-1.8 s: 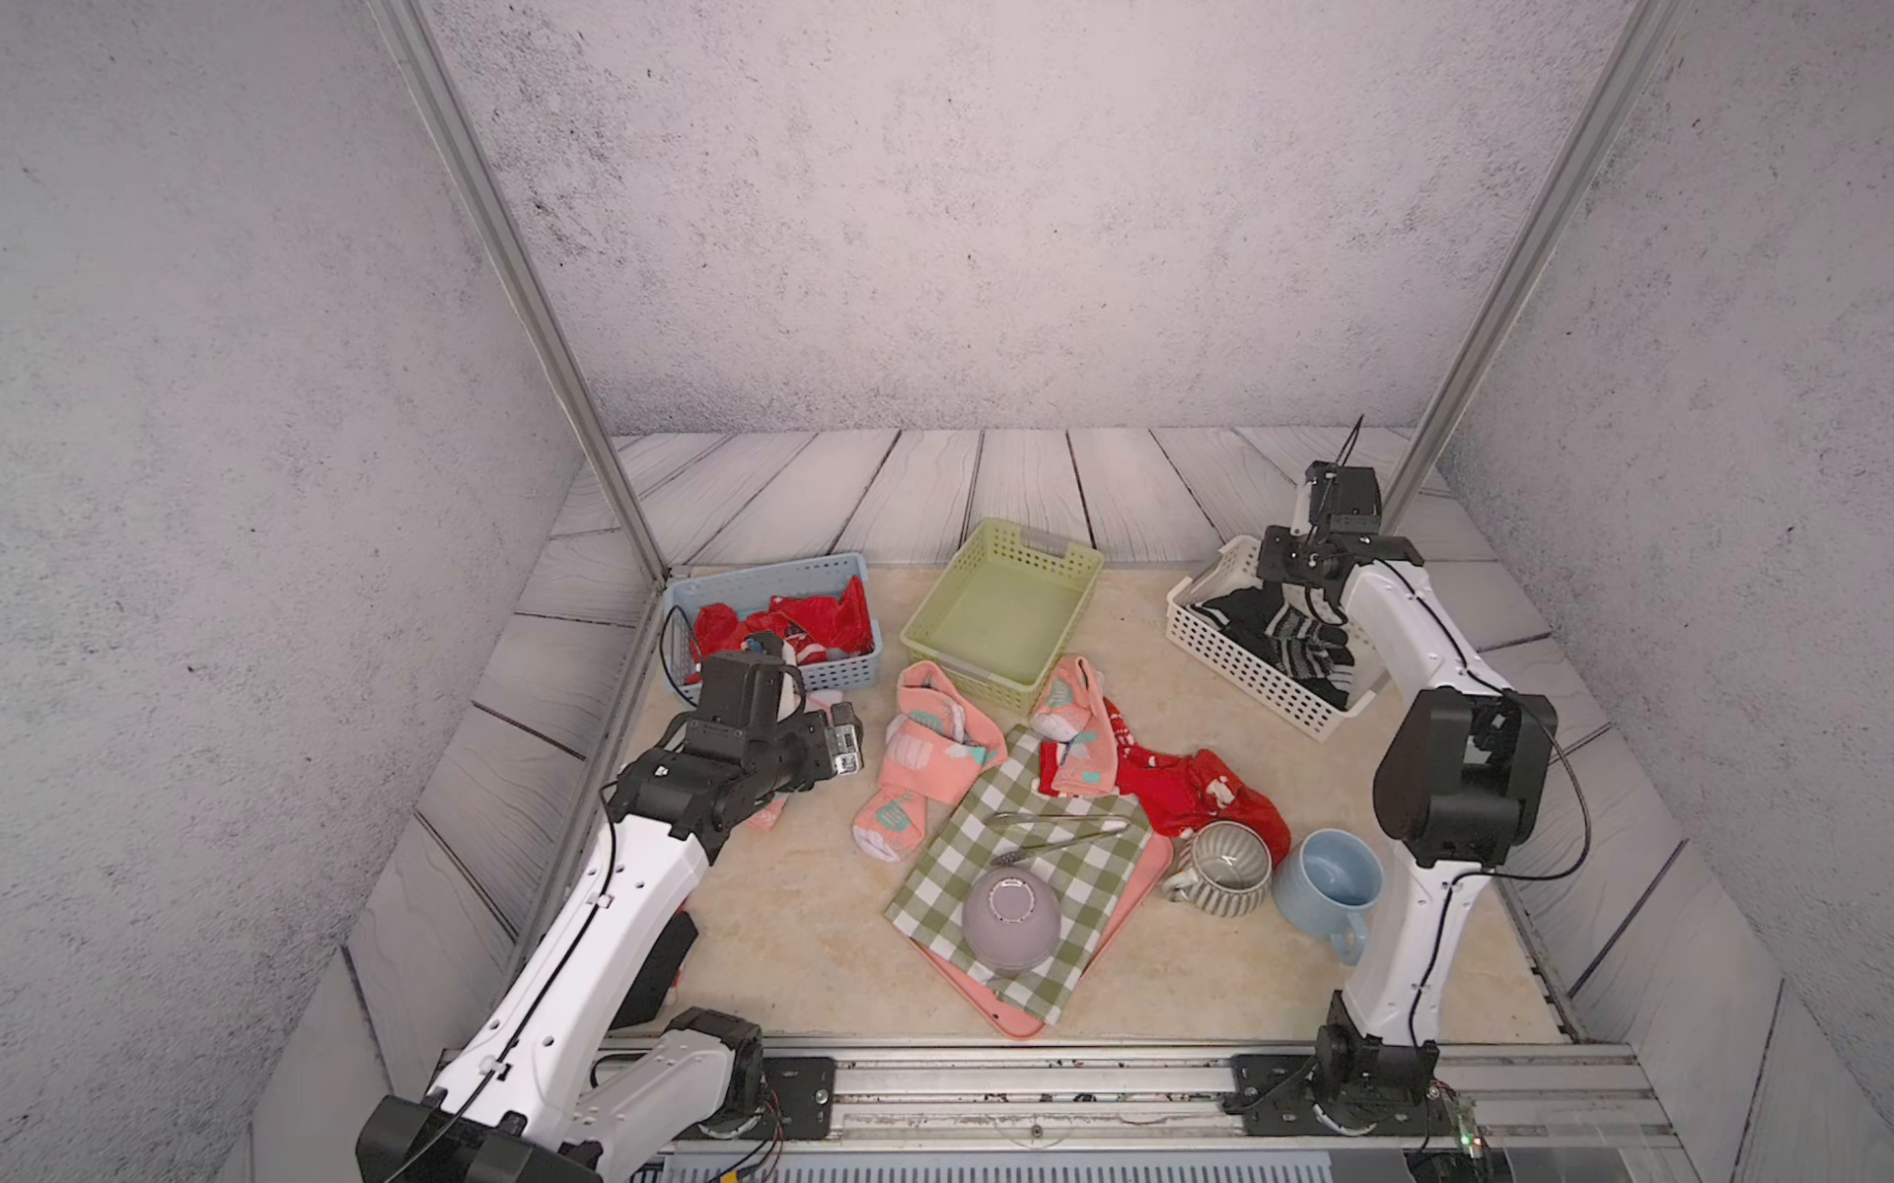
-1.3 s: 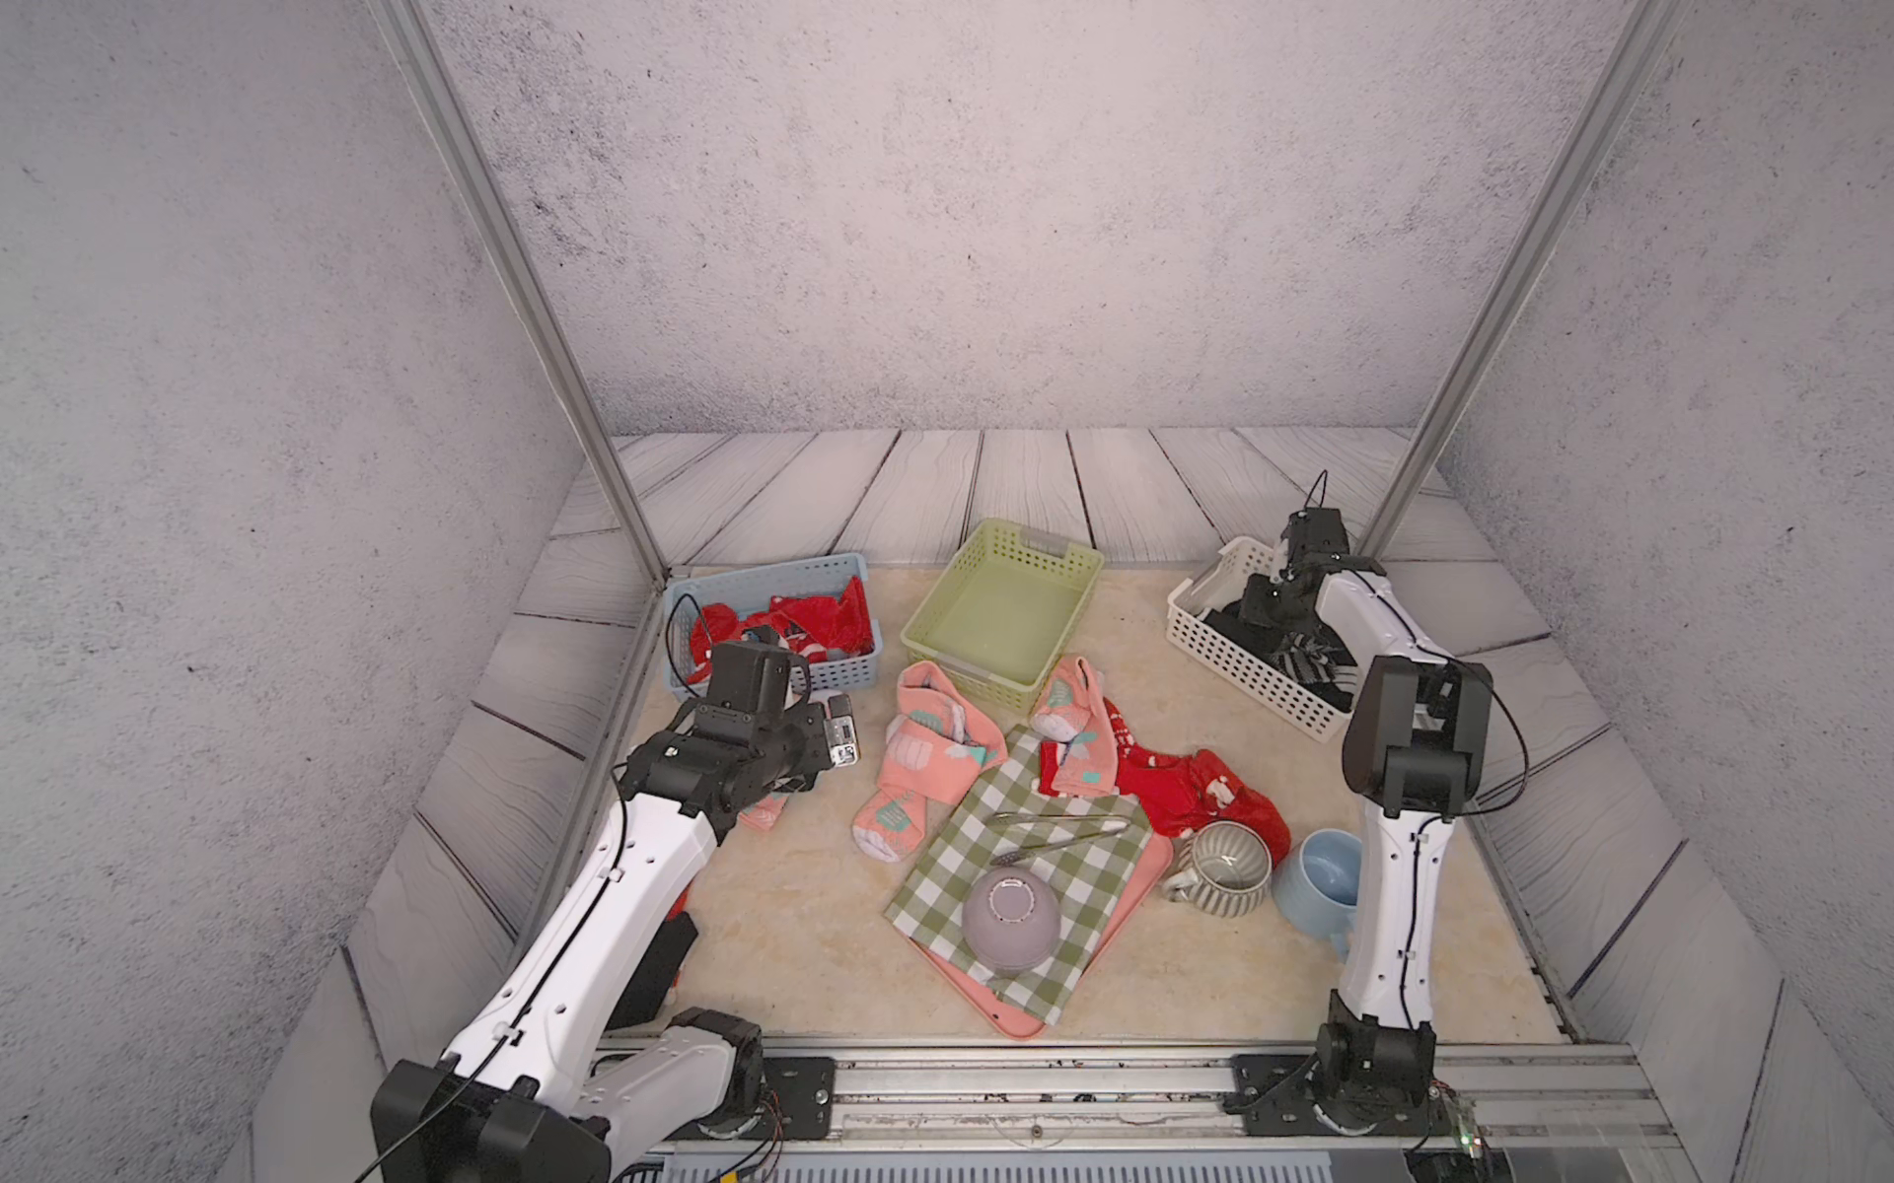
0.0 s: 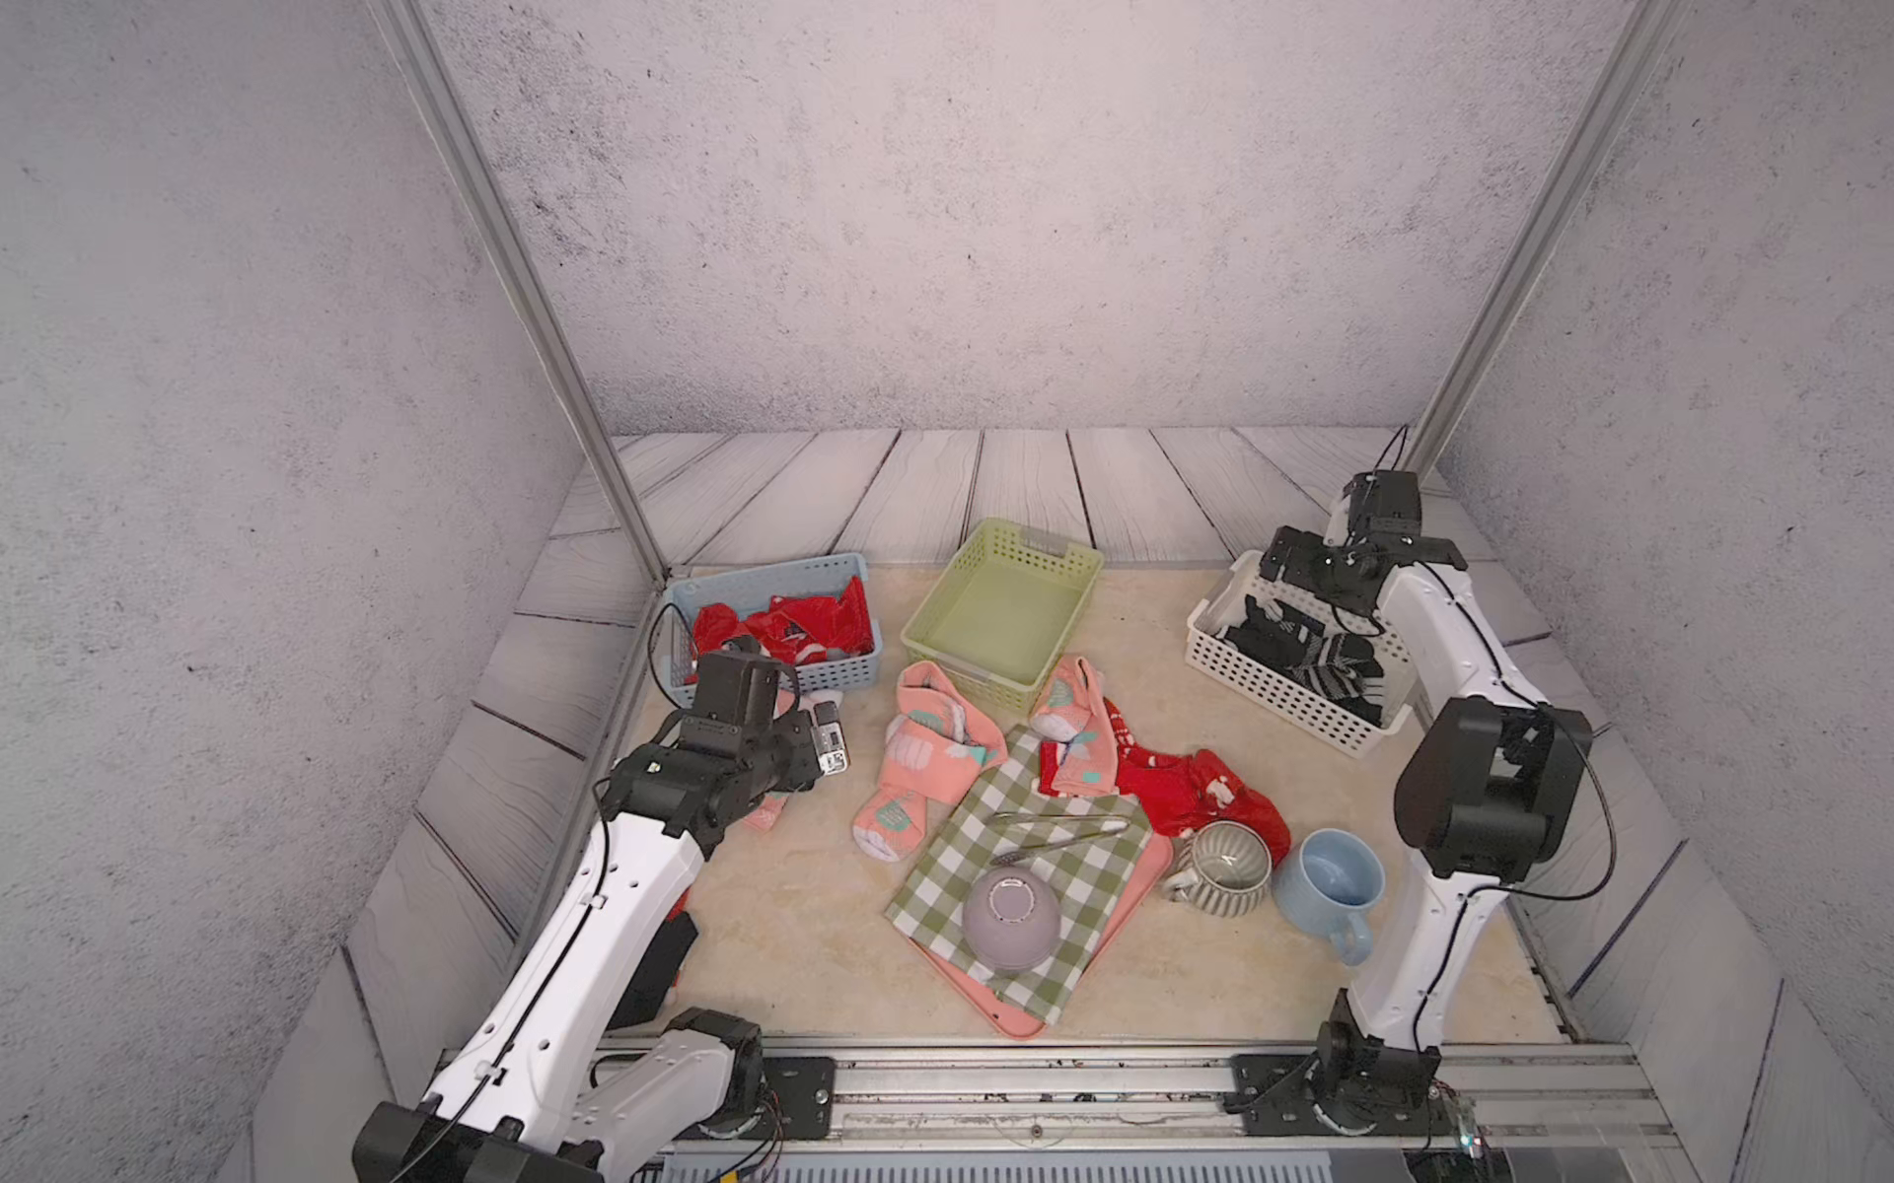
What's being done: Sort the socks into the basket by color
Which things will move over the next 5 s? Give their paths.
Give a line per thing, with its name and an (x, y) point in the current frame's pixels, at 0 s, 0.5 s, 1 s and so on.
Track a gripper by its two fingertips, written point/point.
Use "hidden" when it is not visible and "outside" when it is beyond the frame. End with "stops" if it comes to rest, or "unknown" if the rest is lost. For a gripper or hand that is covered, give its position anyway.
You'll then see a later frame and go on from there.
pink sock with teal patches: (1077, 728) (1077, 728) (1077, 728) (1077, 728) (1077, 728) (1077, 728) (1077, 729) (1076, 727) (1078, 704) (1082, 631) (1037, 563)
robot's left gripper: (755, 753)/(837, 731) (752, 763)/(834, 740) (752, 767)/(834, 744) (755, 772)/(836, 750) (765, 788)/(845, 767) (797, 782)/(872, 766) (807, 776)/(881, 761) (809, 775)/(883, 759) (807, 770)/(881, 754) stops
robot's right gripper: (1260, 561)/(1325, 587) (1264, 579)/(1306, 595) (1250, 638)/(1269, 646) (1250, 612)/(1285, 625) (1182, 577)/(1246, 595) (1089, 685)/(1140, 685) (1071, 712)/(1113, 707) (1084, 695)/(1095, 693) (1094, 673)/(1097, 673) (1094, 595)/(1097, 594) (1030, 534)/(1033, 534)

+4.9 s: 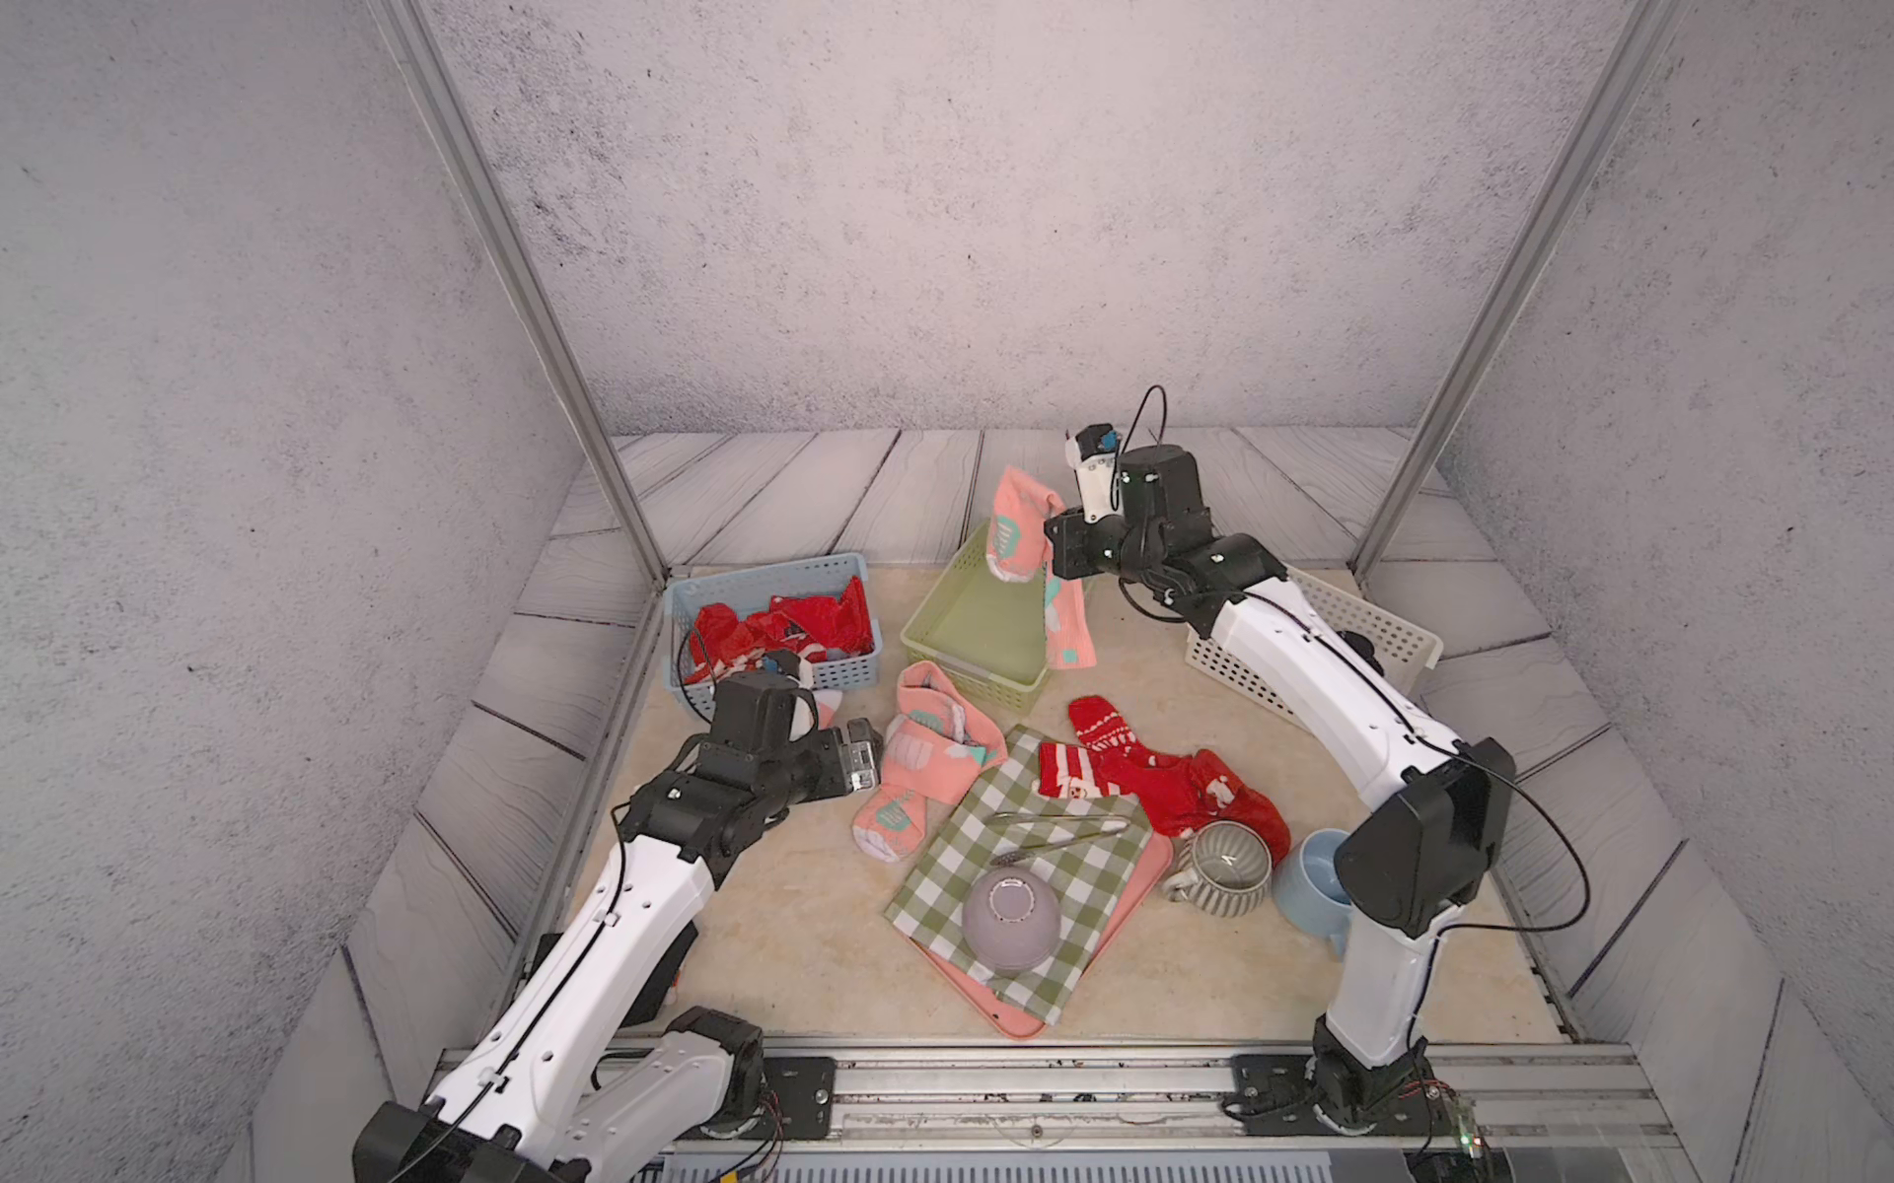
pink sock with teal patches: (1042, 562) (1018, 566) (994, 571) (1002, 591) (1019, 614) stops
robot's left gripper: (805, 757)/(881, 743) (800, 760)/(877, 748) (801, 762)/(878, 750) (801, 762)/(878, 750) (801, 762)/(878, 750) (805, 767)/(877, 753) (816, 713)/(870, 705) (788, 722)/(846, 718) (786, 728)/(834, 725) (805, 724)/(809, 724) (803, 710)/(805, 710)
robot's right gripper: (1044, 527)/(1047, 527) (999, 564)/(1002, 563) (996, 544)/(999, 544) (994, 554)/(1014, 553) (983, 557)/(1042, 552) (1002, 592)/(1065, 583) (1021, 703)/(1085, 686) (1036, 713)/(1100, 695) stops

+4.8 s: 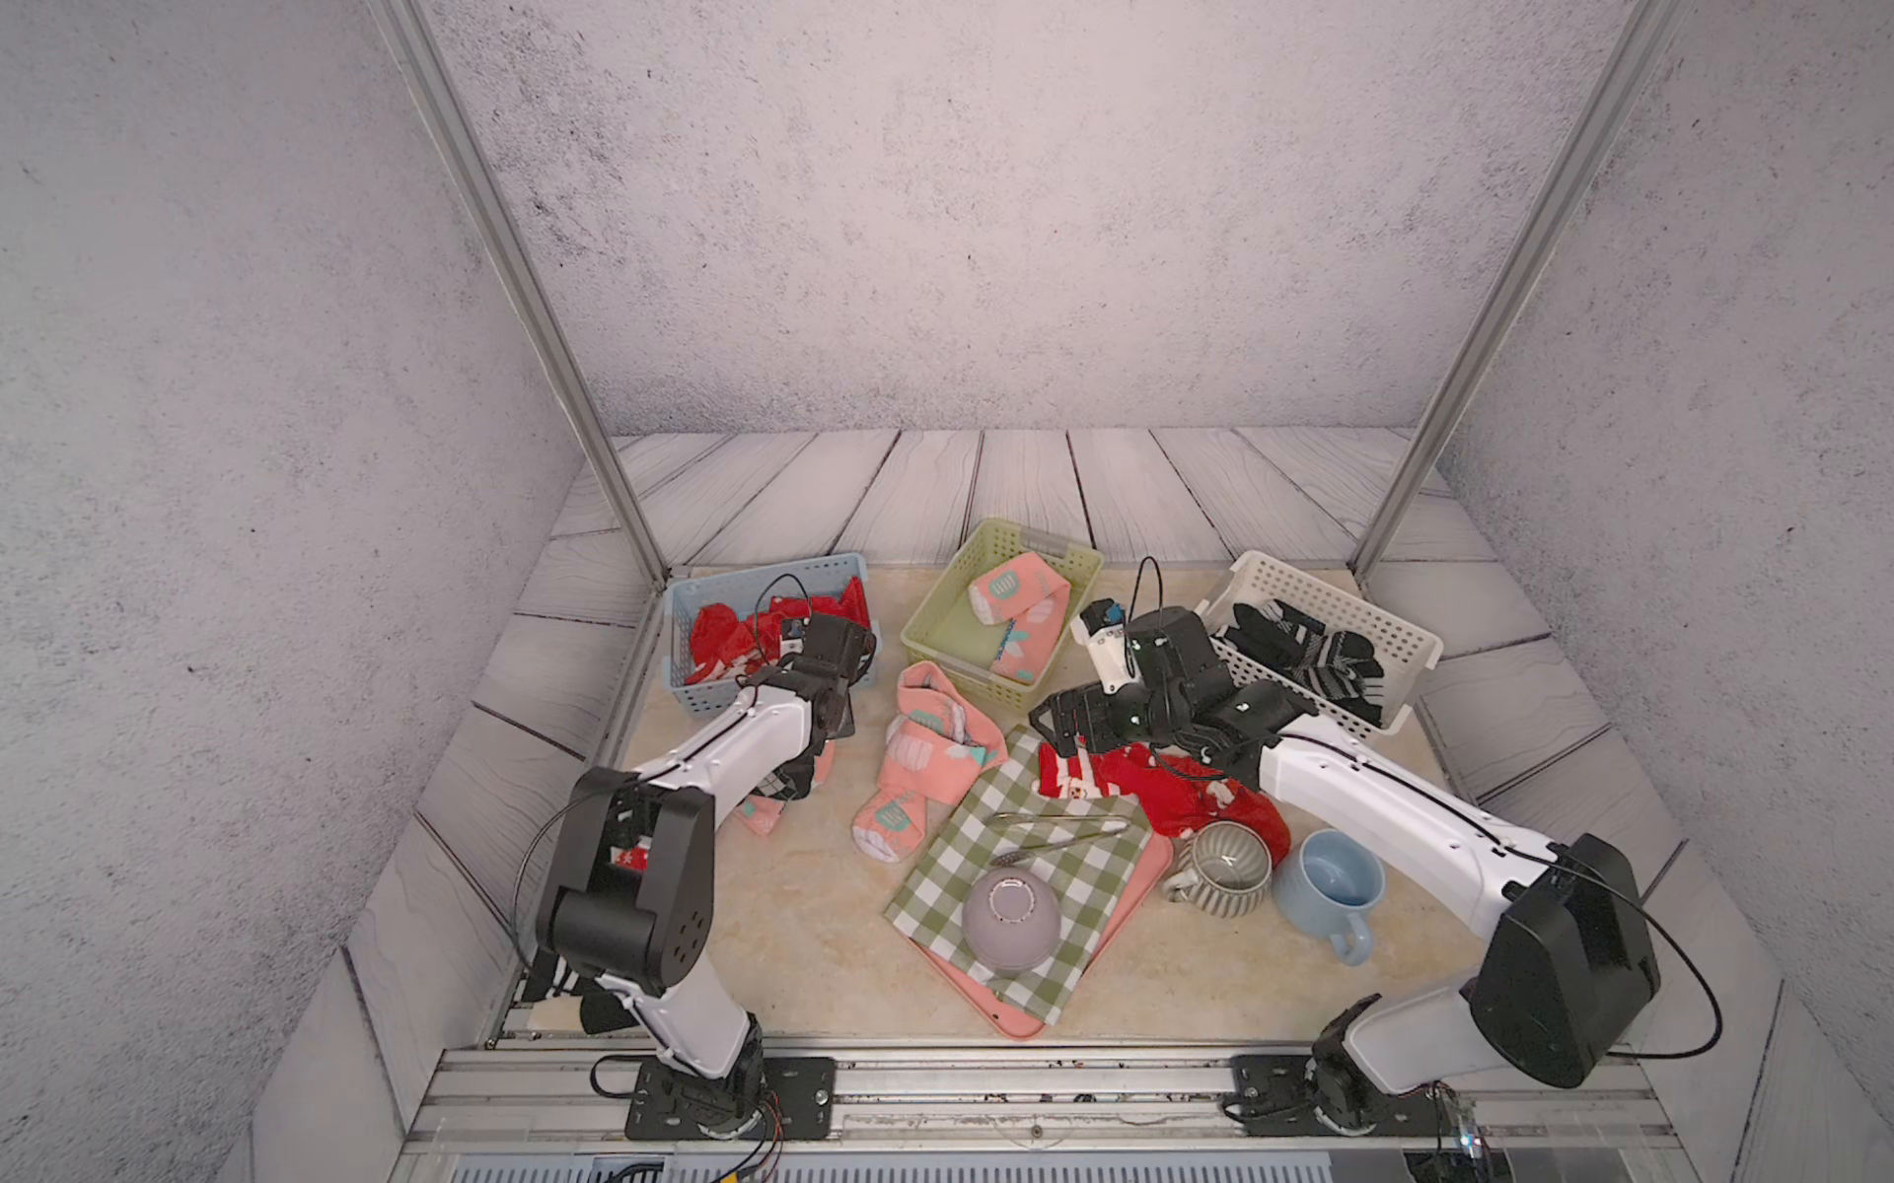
pink sock with white and teal patches: (790, 760) (808, 731) (826, 701) (885, 612) (953, 594) (969, 599) (980, 602) (974, 597) (987, 609) (995, 615) (1001, 615)
robot's left gripper: (799, 718)/(802, 718) (795, 722)/(797, 721) (802, 664)/(805, 664) (871, 564)/(874, 564) (941, 546)/(944, 546) (976, 541)/(977, 542) (982, 554)/(984, 554) (973, 543)/(975, 543) (986, 572)/(988, 572) (983, 596)/(1000, 599) (980, 584)/(1012, 587)
robot's right gripper: (1032, 717)/(1095, 699) (1023, 725)/(1085, 704) (1027, 726)/(1091, 705) (1064, 727)/(1135, 707) (1073, 735)/(1146, 716) (1087, 744)/(1161, 726) stops

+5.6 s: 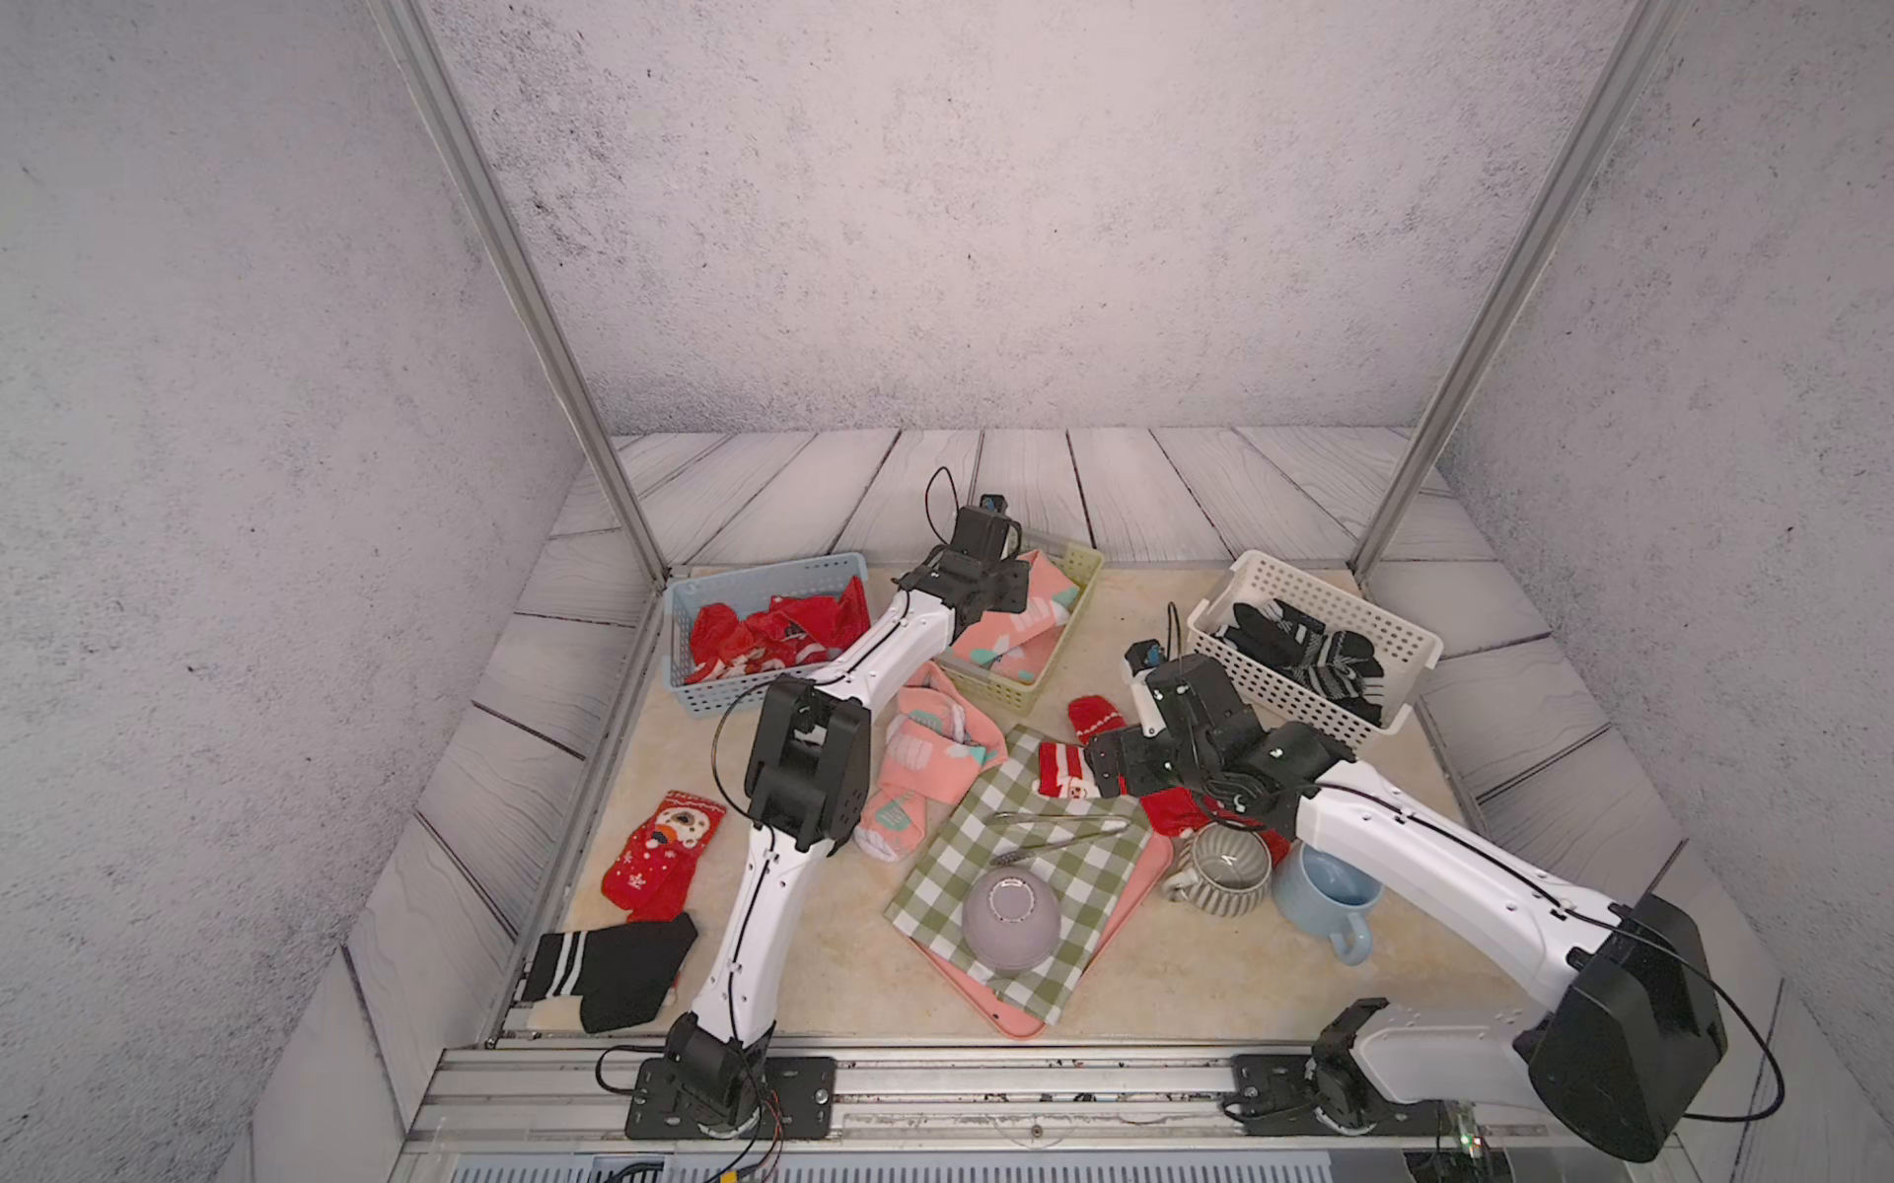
red sock: (1172, 790) (1172, 790) (1172, 790) (1172, 790) (1172, 790) (1172, 790) (1172, 790) (1172, 790) (1172, 790) (1164, 777) (1099, 718)
robot's left gripper: (994, 576)/(1026, 579) (970, 592)/(1009, 595) (902, 580)/(953, 581) (851, 654)/(911, 654) (814, 724)/(879, 720) (817, 755)/(880, 748) (820, 764)/(880, 758) (828, 760)/(887, 754) (836, 757)/(894, 751) (857, 744)/(916, 741) (925, 715)/(979, 734)
robot's right gripper: (1090, 753)/(1162, 735) (1090, 755)/(1163, 738) (1078, 761)/(1148, 743) (1067, 769)/(1134, 751) (1067, 777)/(1127, 759) (1065, 756)/(1132, 736) (1092, 767)/(1144, 752) (1110, 773)/(1153, 761) (1132, 766)/(1141, 764) (1139, 728)/(1142, 727) (1088, 683)/(1090, 682)

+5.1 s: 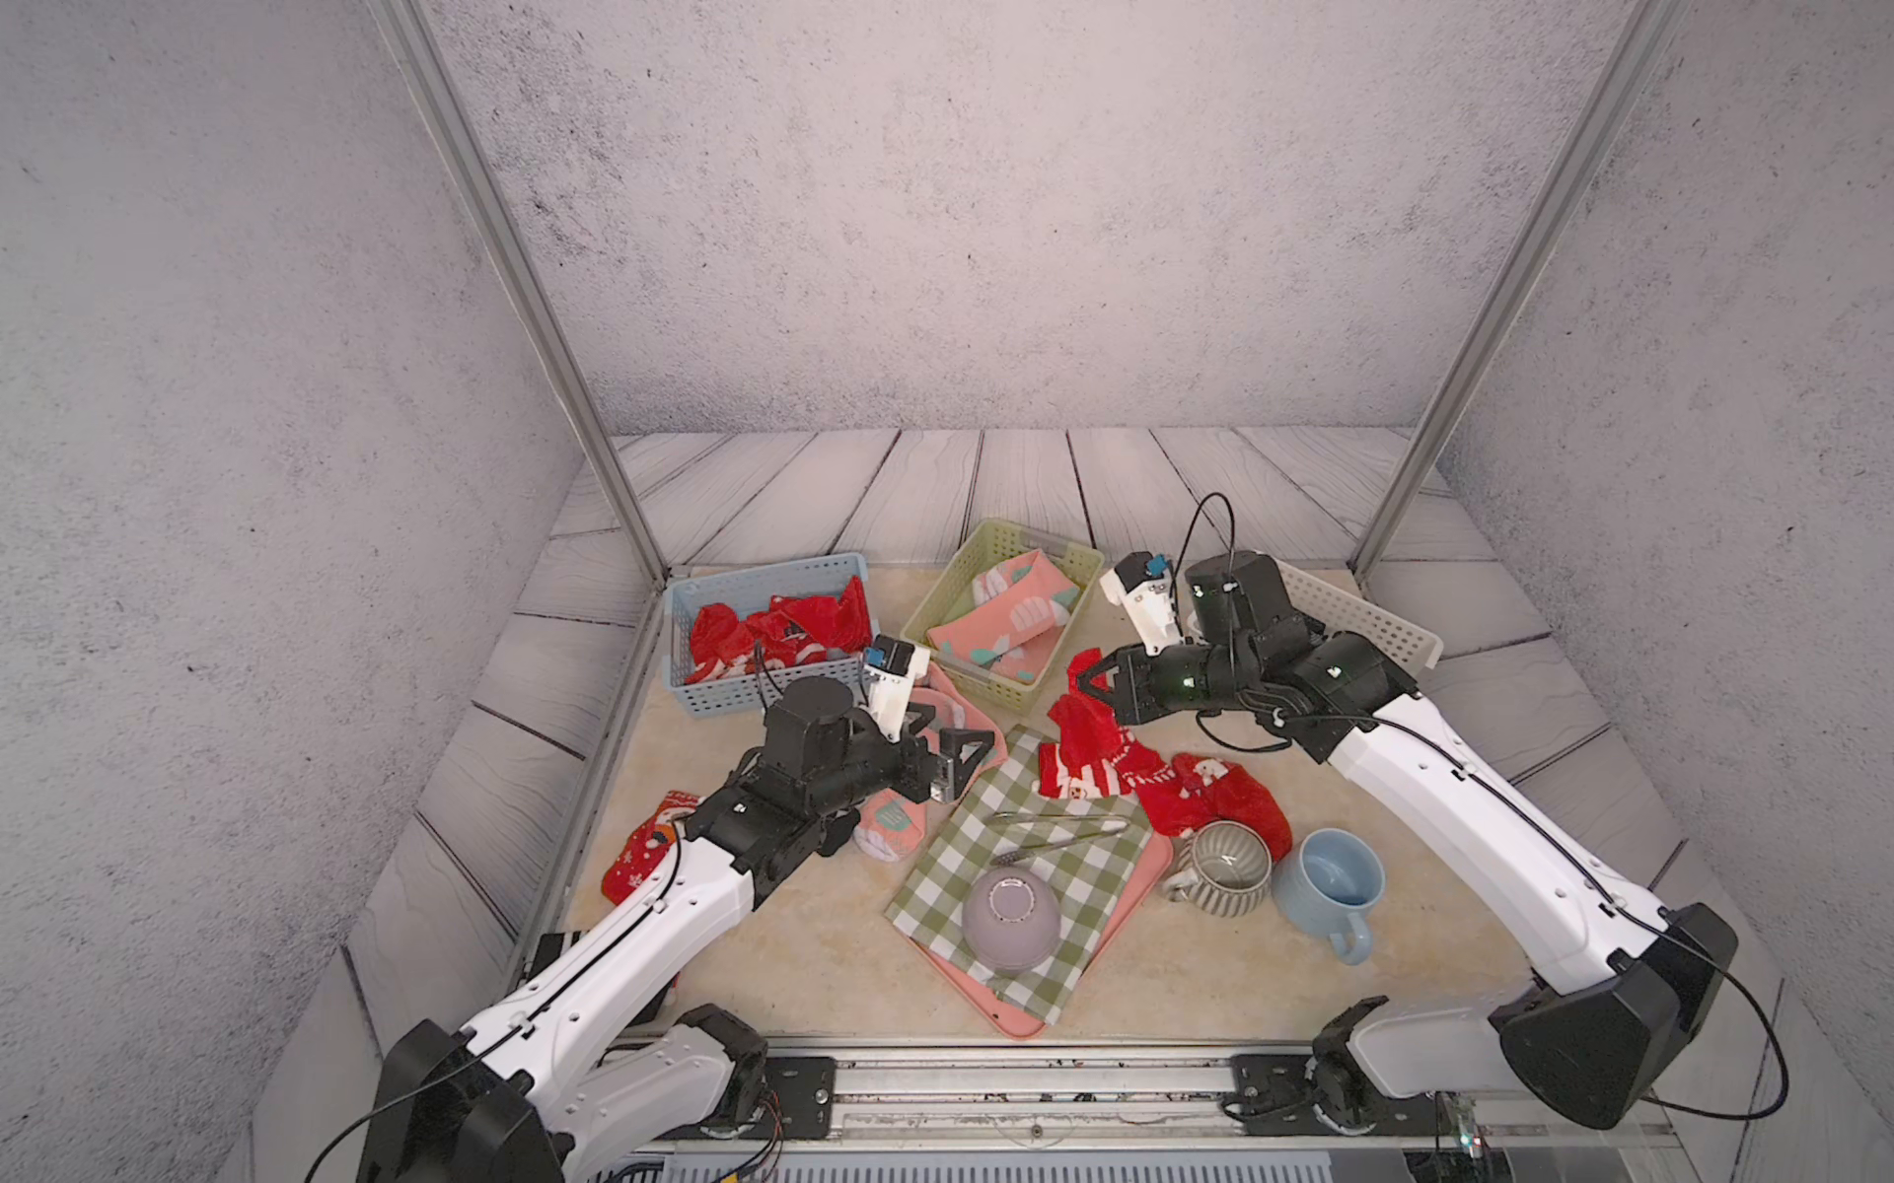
red sock: (1089, 710) (1042, 693) (1029, 692) (994, 684) (871, 612) (760, 589) (748, 603) (758, 622) stops
robot's left gripper: (936, 712)/(993, 737) (1010, 717)/(1061, 773) (1022, 701)/(1051, 727) (1009, 695)/(1011, 697) (834, 606)/(836, 606) (725, 603)/(727, 602) (711, 625)/(743, 613) (711, 591)/(757, 575) (802, 589)/(849, 579) (847, 618)/(895, 612) (871, 625)/(918, 621)
robot's right gripper: (1079, 682)/(1081, 682) (1035, 668)/(1037, 668) (1021, 677)/(1023, 676) (1011, 686)/(1050, 672) (1077, 674)/(1133, 664) (1074, 708)/(1133, 702) (1076, 707)/(1135, 706) (1086, 719)/(1150, 720) (1147, 749)/(1223, 755) (1189, 762)/(1240, 769) (1212, 757)/(1216, 757)

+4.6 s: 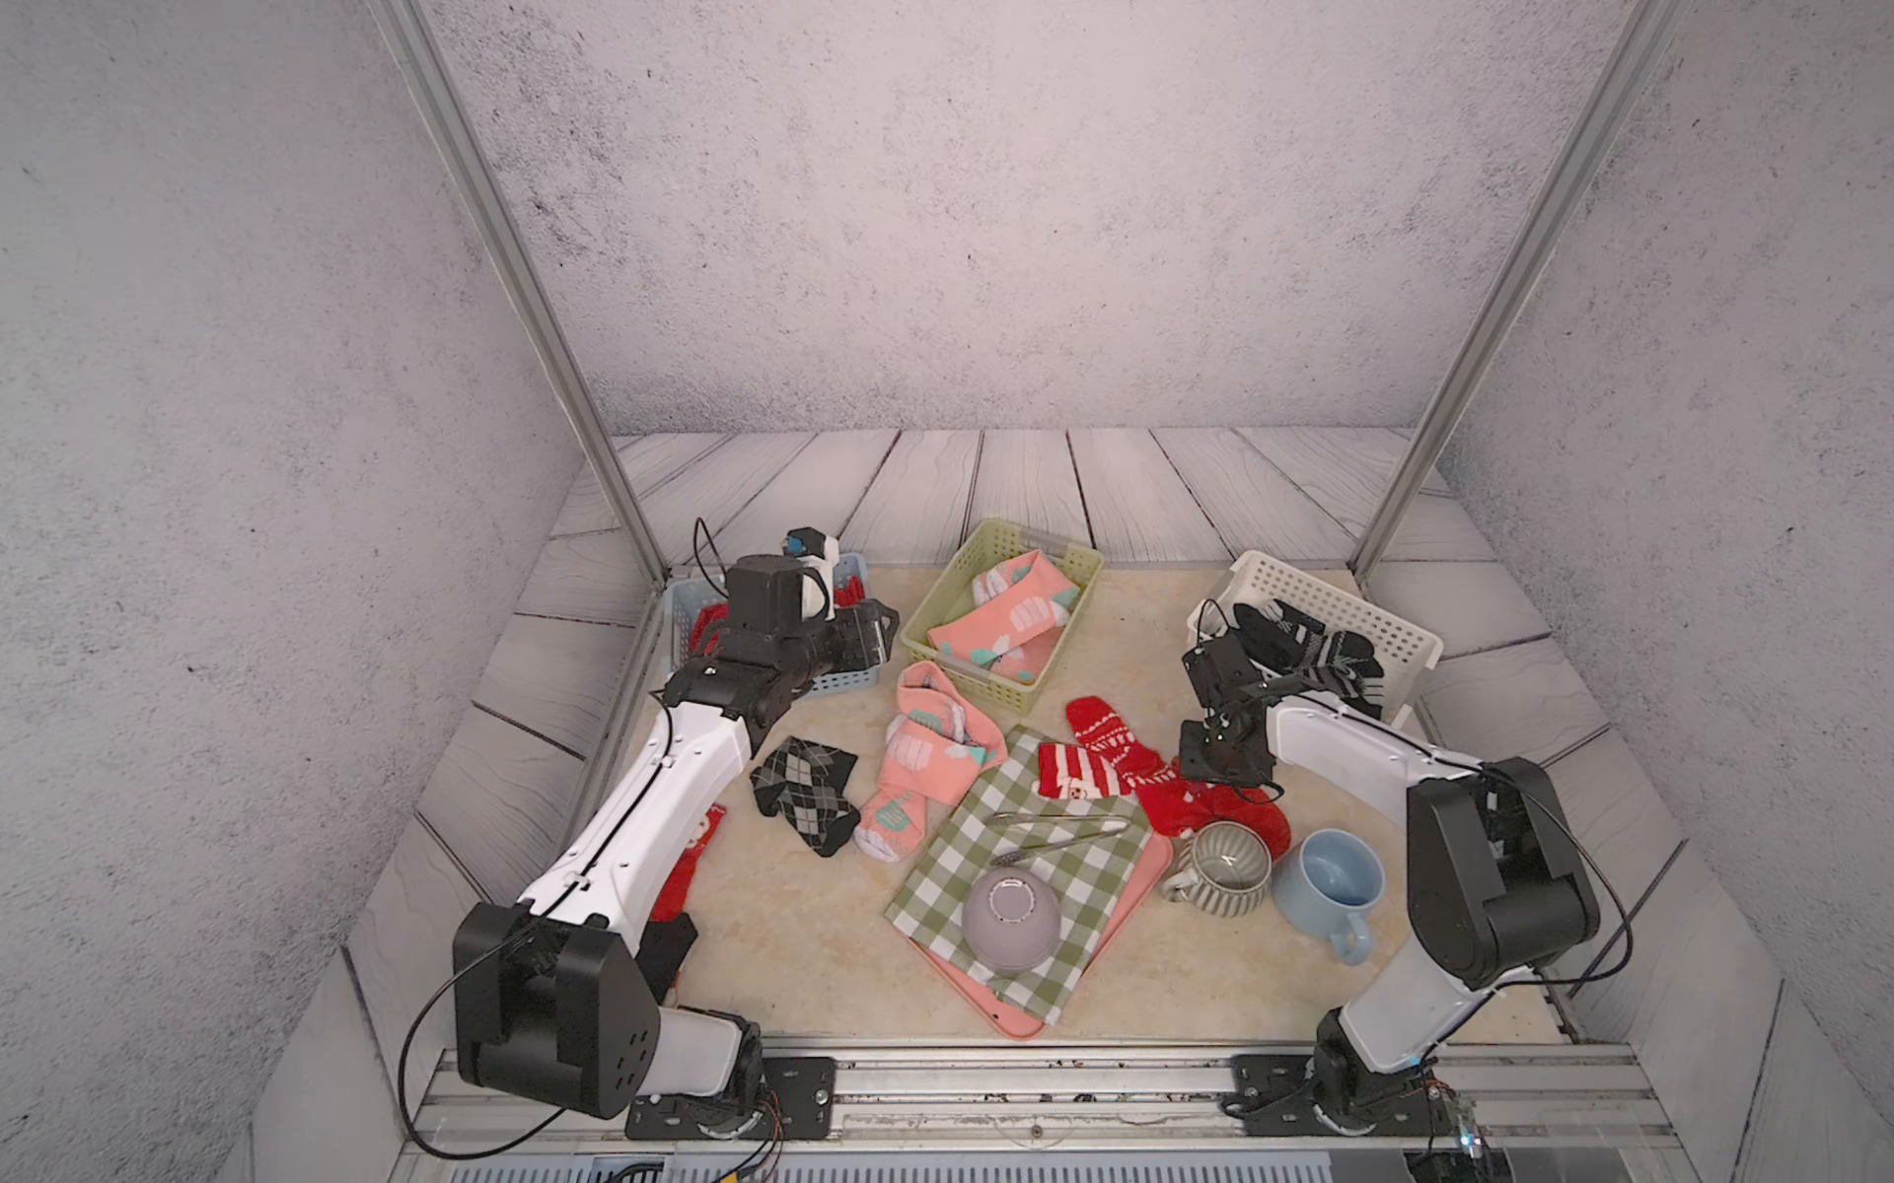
red Christmas sock: (1240, 801) (1231, 781) (1188, 733) (1125, 690) (1061, 663) (978, 636) (894, 608) (824, 600) (777, 621) (758, 633) (758, 639)
robot's left gripper: (850, 623)/(898, 617) (877, 626)/(927, 623) (945, 654)/(994, 667) (1032, 690)/(1072, 730) (1087, 686)/(1117, 723) (1079, 689)/(1081, 690) (937, 622)/(939, 623) (811, 583)/(813, 583) (765, 598)/(767, 597) (755, 657)/(790, 643) (727, 617)/(790, 592)
robot's right gripper: (1195, 768)/(1227, 772) (1214, 748)/(1217, 749) (1188, 699)/(1191, 700) (1131, 658)/(1133, 659) (1107, 649)/(1108, 650) (1099, 654)/(1122, 663) (1110, 663)/(1157, 673) (1118, 670)/(1170, 678) (1119, 676)/(1173, 688) stops

